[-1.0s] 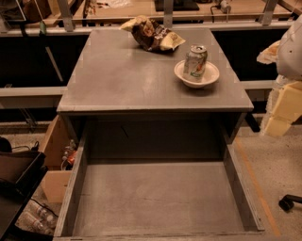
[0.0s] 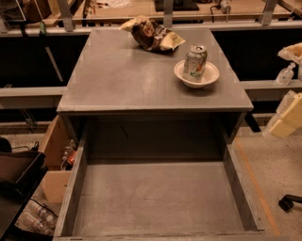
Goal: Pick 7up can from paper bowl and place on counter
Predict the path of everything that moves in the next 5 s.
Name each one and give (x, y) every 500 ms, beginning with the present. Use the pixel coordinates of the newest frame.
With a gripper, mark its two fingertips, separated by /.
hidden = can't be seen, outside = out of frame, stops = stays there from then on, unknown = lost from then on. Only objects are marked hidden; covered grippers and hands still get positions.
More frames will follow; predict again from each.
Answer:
robot gripper: (267, 135)/(279, 54) (262, 120)/(289, 39) (250, 97)/(288, 17) (247, 97)/(287, 21) (234, 96)/(277, 31) (209, 83)/(252, 36) (197, 77)/(236, 39) (187, 73)/(222, 42) (181, 66)/(208, 46) (182, 61)/(200, 47) (183, 60)/(197, 48)

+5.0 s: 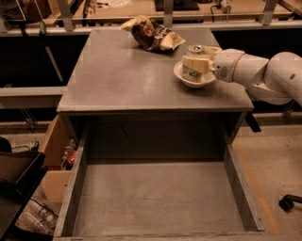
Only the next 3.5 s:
7up can: (193, 64) (186, 60) (168, 48) (144, 55) (134, 69) (128, 78) stops
robot gripper: (183, 60)/(197, 48) (175, 56)/(189, 43) (156, 44)/(169, 30) (132, 53)/(145, 37) (122, 67)/(134, 52) (115, 76)/(129, 62) (115, 76)/(128, 62) (113, 79)/(128, 64)

